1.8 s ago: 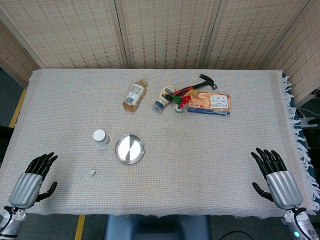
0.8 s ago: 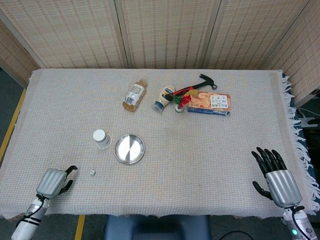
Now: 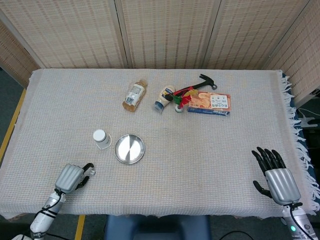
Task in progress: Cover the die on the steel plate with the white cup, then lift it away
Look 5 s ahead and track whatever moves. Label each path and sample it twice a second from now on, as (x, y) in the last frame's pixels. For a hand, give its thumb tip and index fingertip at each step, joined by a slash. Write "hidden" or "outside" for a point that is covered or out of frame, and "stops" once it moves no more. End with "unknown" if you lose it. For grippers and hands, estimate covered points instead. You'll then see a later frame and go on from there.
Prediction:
small white die: (93, 173) (93, 173) (93, 172) (109, 158) (124, 153) (129, 153) stops
white paper cup: (102, 139) (102, 139) (102, 139) (102, 139) (102, 139) (102, 139) (102, 139) (102, 139) (102, 139) (103, 140) (111, 145)
left robot hand: (88, 176)/(93, 166) (92, 176)/(95, 170) (93, 175)/(94, 169) (108, 161)/(111, 155) (121, 157)/(126, 147) (112, 152)/(118, 135) (92, 149)/(97, 127) (93, 145)/(99, 124) (96, 144)/(102, 128) (97, 144)/(103, 129) (104, 150)/(110, 134)

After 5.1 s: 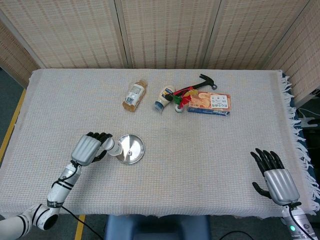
small white die: (130, 153) hidden hidden hidden hidden hidden hidden hidden hidden hidden (122, 147)
white paper cup: (113, 146) (125, 154) (126, 151) (124, 145) (123, 147) (122, 146) (121, 144) (121, 146) (121, 146) (117, 143) (104, 146)
round steel plate: (130, 149) (130, 149) (130, 149) (127, 149) (127, 149) (125, 146) (124, 147) (124, 149) (124, 149) (121, 146) (121, 146)
left robot hand: (106, 151)/(111, 136) (118, 158)/(125, 143) (121, 155)/(128, 140) (118, 150)/(125, 136) (117, 151)/(124, 136) (116, 150)/(123, 135) (115, 148)/(121, 133) (117, 151)/(123, 136) (117, 151)/(124, 136) (112, 148)/(118, 133) (98, 150)/(104, 135)

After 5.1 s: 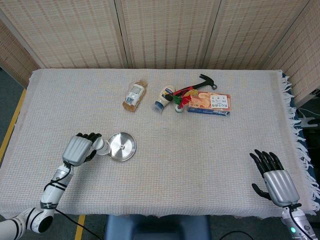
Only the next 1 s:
white paper cup: (102, 146) (88, 150) (89, 152)
left robot hand: (95, 151)/(101, 136) (82, 155)/(86, 139) (81, 160)/(87, 136)

